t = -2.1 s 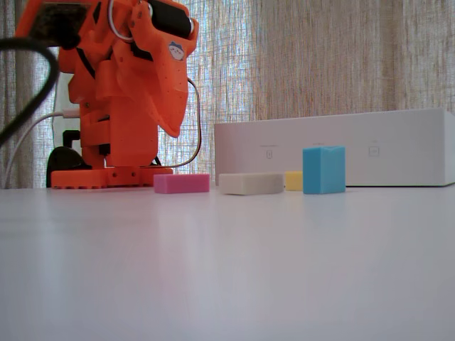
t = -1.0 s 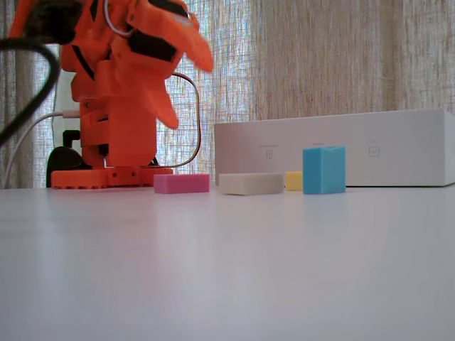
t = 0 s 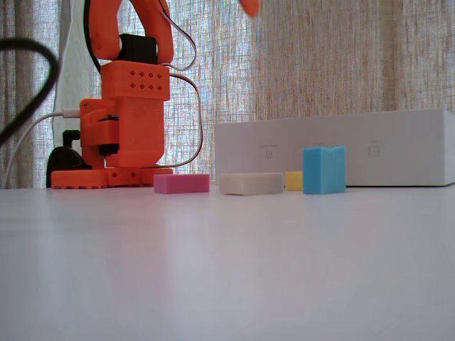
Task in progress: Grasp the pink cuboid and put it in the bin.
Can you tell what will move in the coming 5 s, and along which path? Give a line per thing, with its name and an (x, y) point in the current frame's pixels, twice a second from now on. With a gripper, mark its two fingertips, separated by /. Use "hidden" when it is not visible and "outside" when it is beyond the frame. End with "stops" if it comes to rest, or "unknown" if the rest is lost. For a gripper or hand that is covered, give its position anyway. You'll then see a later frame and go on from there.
pink cuboid: (181, 183) (181, 183) (181, 183) (181, 183) (181, 183) (198, 119) (264, 40) (337, 18) hidden hidden hidden
orange robot gripper: (253, 16)/(299, 0) (200, 119)/(233, 114) (183, 150)/(206, 160) (181, 172)/(198, 184) (175, 187)/(181, 194) (188, 121)/(195, 121) (250, 44)/(271, 34) (302, 67)/(350, 54) (273, 124)/(343, 119) outside outside

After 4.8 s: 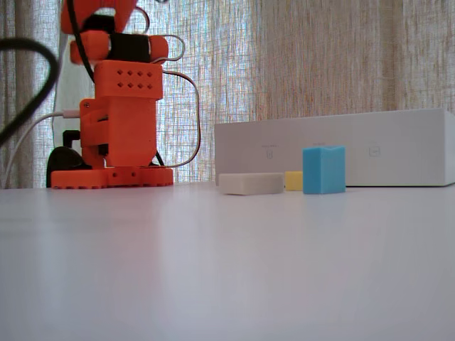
orange robot gripper: outside (174, 85)/(177, 82) (168, 114)/(171, 111) (165, 131)/(168, 129) stops

